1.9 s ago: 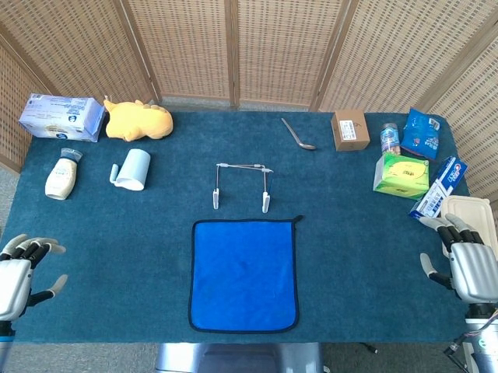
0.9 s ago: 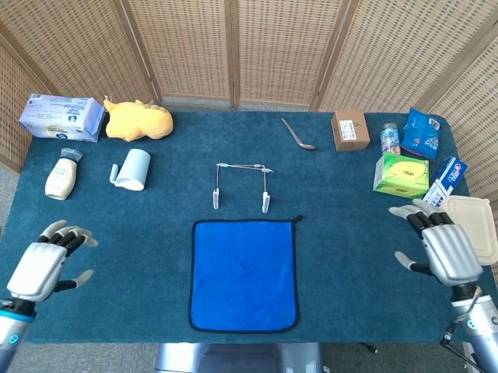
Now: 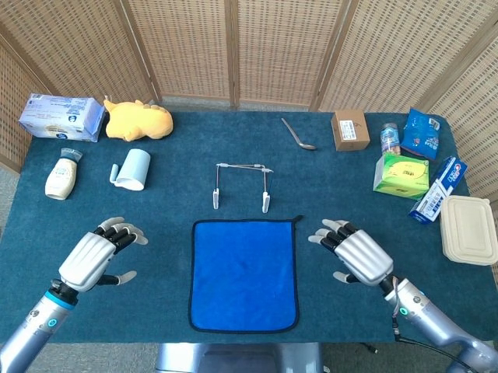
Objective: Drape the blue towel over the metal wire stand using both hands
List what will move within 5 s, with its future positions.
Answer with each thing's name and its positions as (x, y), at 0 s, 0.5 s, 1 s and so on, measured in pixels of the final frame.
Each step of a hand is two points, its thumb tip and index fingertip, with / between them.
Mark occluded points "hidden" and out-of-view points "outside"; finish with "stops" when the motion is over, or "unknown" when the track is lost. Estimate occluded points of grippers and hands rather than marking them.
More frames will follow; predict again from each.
left robot hand: (135, 273)/(146, 242) (125, 273)/(135, 241) (118, 278)/(125, 246) (118, 280)/(125, 248) (118, 281)/(125, 248) (117, 281)/(124, 248) (115, 281)/(121, 249) (112, 281)/(118, 249) (109, 281)/(116, 249) (113, 274)/(122, 247) (133, 270)/(149, 246)
right robot hand: (335, 274)/(309, 239) (310, 280)/(281, 249) (297, 277)/(267, 251) (299, 270)/(270, 246) (299, 270)/(269, 246) (297, 270)/(266, 247) (290, 272)/(257, 248) (284, 273)/(254, 251) (280, 273)/(261, 260) (281, 274)/(272, 268) (282, 274)/(275, 268)

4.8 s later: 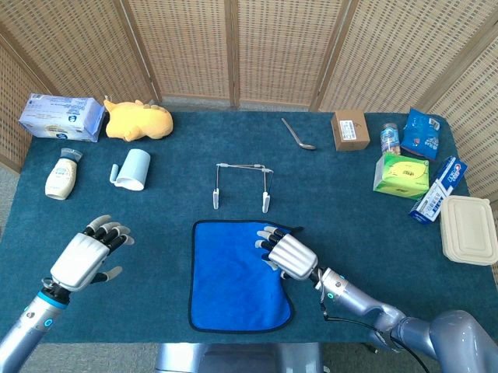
left robot hand: (121, 268)/(133, 242) (152, 274)/(174, 250) (162, 276)/(185, 254) (172, 277)/(198, 255) (180, 276)/(207, 254) (186, 276)/(213, 254) (191, 276)/(219, 253) (194, 276)/(221, 253) (198, 275)/(224, 253) (202, 275)/(226, 254) (208, 268)/(224, 257)
right robot hand: (282, 274)/(275, 269) (283, 273)/(276, 267) (283, 272)/(277, 267) (284, 271)/(278, 266) (284, 271)/(279, 265) (285, 270)/(280, 265) (286, 269)/(282, 264) (287, 268)/(283, 263) (288, 267)/(285, 263) (289, 265)/(287, 260) (289, 264)/(288, 260)

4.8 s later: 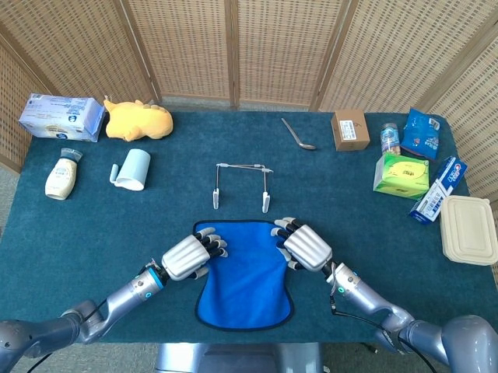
blue towel: (244, 274) (245, 274) (245, 274) (241, 271) (235, 259) (232, 230) (231, 210) (236, 197) (241, 187) (244, 173) (251, 163)
left robot hand: (208, 269)/(226, 256) (208, 266)/(220, 260) (207, 265)/(214, 262) (201, 261)/(208, 258) (192, 249)/(202, 242) (184, 219)/(193, 210) (183, 197)/(193, 187) (190, 183)/(199, 175) (196, 173)/(205, 164) (202, 160)/(211, 151) (210, 150)/(218, 141)
right robot hand: (289, 264)/(288, 260) (289, 264)/(288, 260) (286, 265)/(290, 261) (281, 259)/(284, 253) (278, 247)/(279, 237) (279, 214)/(280, 202) (281, 197)/(283, 183) (282, 180)/(286, 166) (284, 168)/(288, 154) (284, 152)/(288, 139) (288, 141)/(293, 128)

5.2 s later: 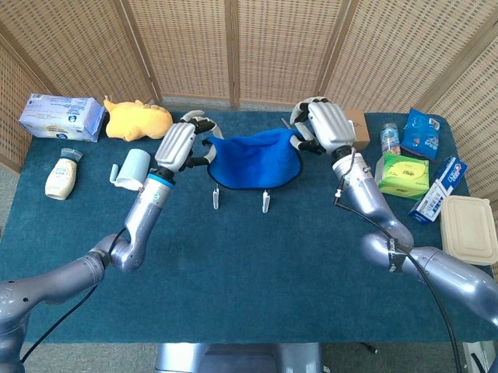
blue towel: (254, 160) (251, 163) (245, 164) (241, 164) (239, 164) (240, 165) (242, 167) (244, 170) (249, 177) (246, 182) (245, 182)
left robot hand: (213, 148)/(222, 139) (209, 149)/(217, 140) (203, 149)/(211, 140) (199, 149)/(206, 140) (197, 149)/(206, 141) (198, 152)/(207, 144) (198, 156)/(206, 148) (197, 159)/(204, 149) (195, 157)/(201, 141) (187, 155)/(194, 133) (173, 159)/(179, 129)
right robot hand: (292, 138)/(296, 126) (288, 143)/(292, 130) (284, 146)/(288, 133) (280, 147)/(283, 135) (278, 148)/(281, 136) (282, 150)/(285, 138) (290, 155)/(294, 149) (295, 157)/(298, 152) (301, 158)/(301, 151) (307, 159)/(302, 146) (324, 161)/(308, 127)

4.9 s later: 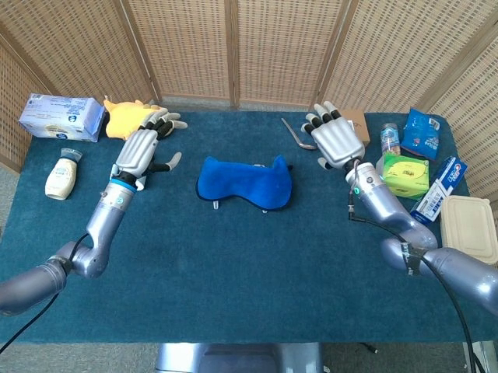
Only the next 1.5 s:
left robot hand: (180, 154)/(187, 126) (148, 178)/(149, 139) (89, 222)/(85, 180) (41, 281)/(33, 245)
right robot hand: (319, 160)/(303, 128) (346, 166)/(331, 123) (370, 189)/(363, 138) (408, 232)/(411, 183)

